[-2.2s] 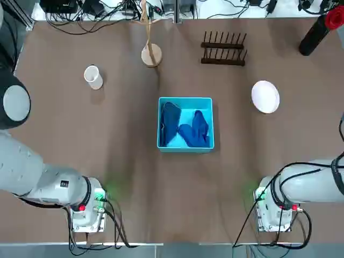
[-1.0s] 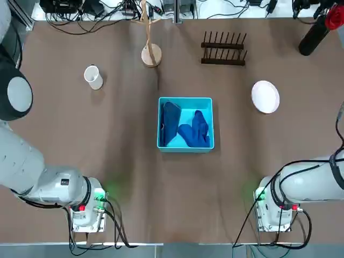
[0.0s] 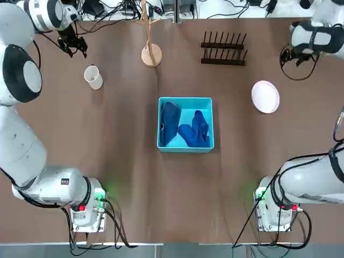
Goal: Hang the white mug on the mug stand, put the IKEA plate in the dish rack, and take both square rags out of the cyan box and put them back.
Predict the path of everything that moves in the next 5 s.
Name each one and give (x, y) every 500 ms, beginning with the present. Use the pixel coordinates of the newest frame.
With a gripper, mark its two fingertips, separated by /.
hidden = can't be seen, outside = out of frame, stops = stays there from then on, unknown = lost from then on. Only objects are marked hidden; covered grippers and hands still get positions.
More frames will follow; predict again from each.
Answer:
white mug: (94, 77) (94, 77) (94, 77) (93, 78) (92, 69) (94, 46) (101, 32) (107, 19) (115, 21) (121, 24) (125, 29)
white round plate: (266, 97) (266, 97) (266, 97) (266, 97) (265, 94) (264, 89) (270, 70) (279, 47) (270, 42) (263, 35) (259, 27)
left gripper: (71, 57)/(85, 58) (77, 69)/(90, 69) (80, 76)/(90, 76) (83, 77)/(88, 77) (83, 68)/(86, 68) (85, 45)/(89, 45) (92, 30)/(95, 30) (99, 17)/(102, 17) (107, 19)/(109, 18) (113, 23)/(115, 21) (117, 28)/(120, 26)
right gripper: (282, 66)/(296, 67) (277, 79)/(287, 79) (272, 87)/(280, 86) (271, 90)/(275, 90) (272, 88)/(275, 89) (274, 84)/(276, 85) (283, 63)/(286, 63) (294, 37)/(297, 38) (280, 29)/(283, 30) (269, 20)/(271, 21) (260, 12)/(263, 13)

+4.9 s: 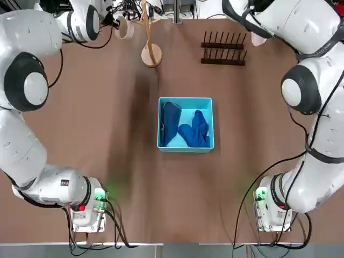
white mug: (124, 28) (126, 31) (128, 32) (131, 33) (134, 34) (136, 34) (138, 34) stops
white round plate: (260, 27) (255, 26) (252, 27) (250, 28) (250, 29) (249, 31) (248, 33) (247, 35) (246, 38) (245, 42) (244, 42)
left gripper: (117, 27)/(119, 26) (119, 30)/(122, 29) (121, 31)/(124, 30) (125, 32)/(128, 31) (128, 33)/(131, 32) (130, 34)/(133, 32) (131, 34)/(134, 32) (131, 33)/(135, 29) (127, 32)/(131, 27) (117, 32)/(119, 25) (101, 24)/(104, 15)
right gripper: (262, 12)/(264, 13) (255, 11)/(258, 12) (251, 12)/(254, 12) (250, 13)/(253, 14) (249, 14)/(251, 15) (248, 16)/(250, 16) (247, 18)/(249, 18) (245, 20)/(248, 21) (244, 23)/(247, 23) (243, 26)/(246, 27) (243, 27)/(247, 27)

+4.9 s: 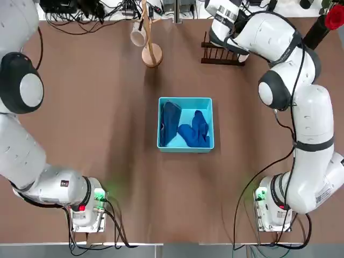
right gripper: (243, 27)/(246, 27) (241, 27)/(248, 27) (240, 25)/(250, 26) (241, 18)/(253, 19) (242, 12)/(255, 13) outside outside outside outside (283, 12)/(303, 9) (261, 26)/(282, 23)

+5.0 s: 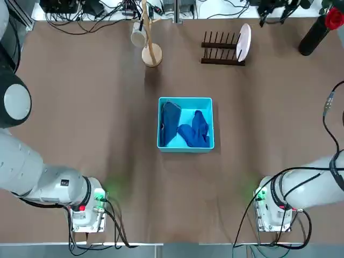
bright blue rag: (196, 131) (196, 131) (196, 131) (196, 131) (196, 131) (196, 131) (196, 131) (197, 126) (200, 118) (203, 109) (223, 82)
left gripper: outside outside outside outside outside (113, 51)/(128, 55) (120, 57)/(135, 63) (126, 64)/(141, 71) (131, 68)/(146, 75) (136, 71)/(150, 79) (157, 91)/(171, 99)
right gripper: (261, 26)/(282, 23) (239, 46)/(258, 44) (223, 65)/(241, 63) (208, 85)/(226, 84) (197, 103)/(213, 103) (193, 117)/(207, 117) (191, 125)/(202, 126) (193, 119)/(201, 119) (197, 106)/(203, 106) (202, 92)/(205, 93) (225, 61)/(229, 62)

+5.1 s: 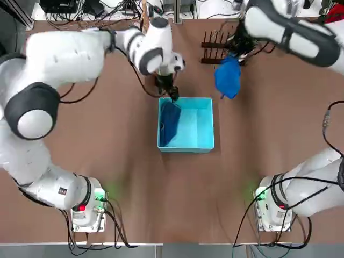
bright blue rag: (227, 77) (250, 71) (269, 77) (271, 87) (272, 99) (276, 103) (267, 104) (252, 104) (251, 103) (260, 103) (262, 104)
dark blue rag: (170, 123) (170, 123) (170, 123) (170, 123) (170, 125) (171, 127) (168, 104) (150, 77) (128, 71) (116, 82) (112, 90)
left gripper: (161, 95)/(175, 103) (170, 117)/(183, 124) (171, 122)/(184, 128) (170, 125)/(181, 130) (172, 127)/(181, 131) (175, 126)/(179, 127) (172, 98)/(175, 100) (154, 66)/(158, 68) (129, 61)/(133, 62) (117, 72)/(121, 73) (113, 81)/(117, 81)
right gripper: (230, 54)/(234, 55) (255, 49)/(259, 51) (274, 57)/(277, 58) (277, 70)/(280, 71) (277, 84)/(280, 86) (282, 91)/(284, 92) (265, 90)/(268, 91) (248, 90)/(251, 92) (253, 88)/(255, 90) (268, 89)/(270, 90) (269, 90)/(272, 91)

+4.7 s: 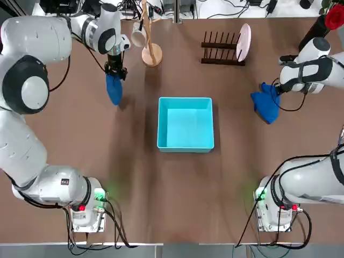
bright blue rag: (266, 103) (259, 104) (253, 106) (247, 105) (235, 98) (218, 103) (201, 124) (202, 128) (200, 130) stops
dark blue rag: (114, 88) (111, 92) (108, 96) (101, 99) (84, 100) (82, 99) (101, 94) (122, 92) (120, 94) (97, 96) (77, 97)
left gripper: (115, 78)/(119, 78) (111, 82)/(115, 83) (108, 87)/(111, 87) (101, 90)/(105, 91) (84, 91)/(87, 91) (80, 90)/(84, 90) (99, 85)/(103, 85) (122, 82)/(126, 83) (119, 86)/(123, 86) (96, 88)/(100, 88) (77, 90)/(80, 90)
right gripper: (275, 90)/(277, 91) (266, 90)/(268, 92) (257, 90)/(259, 92) (249, 88)/(252, 90) (237, 78)/(240, 80) (218, 84)/(221, 85) (200, 107)/(203, 108) (198, 111)/(202, 112) (194, 111)/(203, 112) (193, 103)/(205, 105) (200, 77)/(216, 80)

